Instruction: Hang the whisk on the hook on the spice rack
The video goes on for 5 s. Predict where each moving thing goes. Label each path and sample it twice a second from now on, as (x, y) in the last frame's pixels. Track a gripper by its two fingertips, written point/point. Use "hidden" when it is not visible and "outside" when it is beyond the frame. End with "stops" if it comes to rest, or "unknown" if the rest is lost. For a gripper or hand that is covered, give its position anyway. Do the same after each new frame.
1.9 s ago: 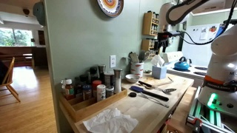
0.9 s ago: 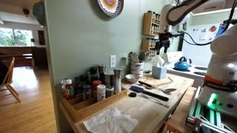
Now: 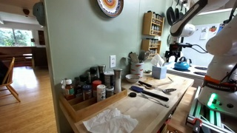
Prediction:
small metal whisk: (170, 79) (170, 79) (170, 79) (170, 79) (170, 79) (170, 79) (170, 79) (170, 79) (170, 79) (173, 77) (175, 71)
gripper: (175, 62)/(168, 62) (175, 71)/(168, 71) (175, 75)/(167, 75) (174, 74)/(166, 74) (176, 76)/(168, 75) (176, 78)/(169, 78) (173, 79)/(169, 79) (171, 79)/(169, 79) (171, 79)/(170, 79) (174, 77)/(173, 76) (176, 72)/(175, 72)

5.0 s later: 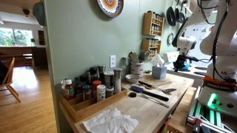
small metal whisk: (175, 71) (173, 62) (169, 54) (160, 46) (155, 42) (152, 42) (148, 40) (145, 40) (142, 41) (141, 42) (141, 44)
gripper: (176, 72)/(175, 72) (177, 65)/(176, 64) (169, 54)/(169, 54) (159, 47)/(159, 47) (154, 43)/(154, 42) (153, 42)/(153, 42) (148, 39)/(148, 38) (145, 38)/(145, 38) (143, 40)/(143, 39) (142, 41)/(142, 40) (142, 42)/(142, 42)

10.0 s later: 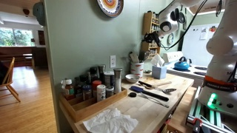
gripper: (142, 41)/(142, 41) (142, 42)/(142, 41) (142, 42)/(141, 41) (142, 41)/(141, 41) (141, 42)/(141, 41) (141, 42)/(141, 41) (141, 42)/(141, 41) (141, 42)/(141, 42) (141, 43)/(141, 42) (143, 46)/(140, 42) (146, 47)/(142, 41)

